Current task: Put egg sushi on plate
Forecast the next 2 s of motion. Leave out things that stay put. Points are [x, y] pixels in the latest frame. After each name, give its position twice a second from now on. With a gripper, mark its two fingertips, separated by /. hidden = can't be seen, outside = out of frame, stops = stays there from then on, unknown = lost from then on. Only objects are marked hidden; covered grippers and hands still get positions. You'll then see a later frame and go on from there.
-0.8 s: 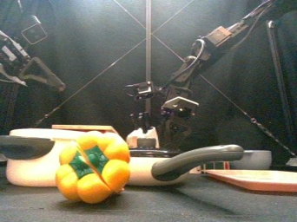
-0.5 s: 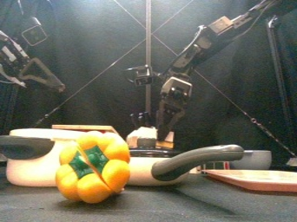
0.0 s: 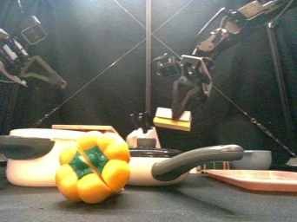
egg sushi: [172, 119] [207, 130] [242, 141] [258, 167] [258, 168]
right gripper: [175, 120]/[180, 118] [208, 130]/[217, 129] [241, 141]/[253, 140] [255, 161]/[277, 162] [249, 142]/[269, 153]

